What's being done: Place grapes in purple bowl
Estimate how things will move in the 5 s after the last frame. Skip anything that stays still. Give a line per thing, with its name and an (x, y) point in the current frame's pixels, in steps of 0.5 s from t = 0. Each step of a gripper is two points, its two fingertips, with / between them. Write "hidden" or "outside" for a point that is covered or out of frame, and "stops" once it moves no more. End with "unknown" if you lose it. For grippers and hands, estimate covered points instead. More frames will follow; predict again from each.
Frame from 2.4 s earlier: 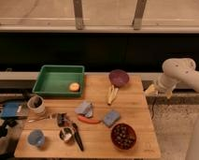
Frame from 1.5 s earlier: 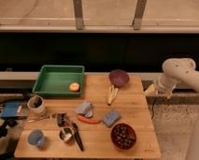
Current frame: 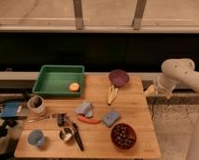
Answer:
bunch of dark grapes: (123, 136) (123, 136) (123, 136) (123, 136) (123, 136) (123, 136) (123, 136) (124, 136) (125, 136) (125, 136) (127, 134)
red bowl: (123, 136) (123, 136) (123, 136) (123, 136) (123, 136) (123, 136) (123, 136) (124, 136) (125, 135) (125, 135) (127, 133)
robot's right gripper: (147, 94)/(168, 96) (135, 104)/(155, 100) (128, 118)/(146, 107) (127, 121)/(145, 109) (122, 127)/(139, 114) (119, 133)/(135, 118) (115, 138)/(132, 123) (114, 141)/(131, 128) (115, 141)/(133, 128) (116, 140)/(133, 127) (117, 137)/(134, 125)

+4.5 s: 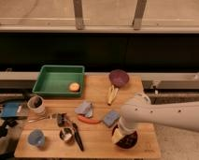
bunch of dark grapes: (125, 136) (127, 134) (127, 134) (127, 134) (127, 134) (127, 134) (127, 134) (127, 134) (127, 134) (128, 132) (130, 121)
robot's right gripper: (116, 140)/(133, 127) (117, 137)/(134, 125) (116, 138)/(133, 126) (116, 138)/(134, 126) (119, 136)/(132, 128) (122, 135)/(132, 129) (123, 134)/(129, 131) (122, 135)/(129, 131) (123, 135)/(128, 131) (126, 132)/(127, 132) (130, 125)/(131, 124)

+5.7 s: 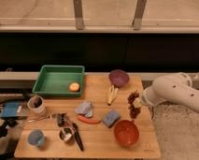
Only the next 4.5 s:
bunch of dark grapes: (134, 105) (133, 95) (131, 85) (131, 86) (129, 75) (124, 68) (122, 67) (121, 65) (121, 65) (120, 72)
robot's right gripper: (139, 103)/(140, 102) (136, 88)/(137, 88) (135, 82)/(136, 82) (135, 82)/(136, 82) (133, 73)/(134, 73) (128, 67)/(129, 66) (127, 65)/(128, 65) (123, 64)/(128, 62) (122, 65)/(128, 62) (119, 66)/(132, 61)

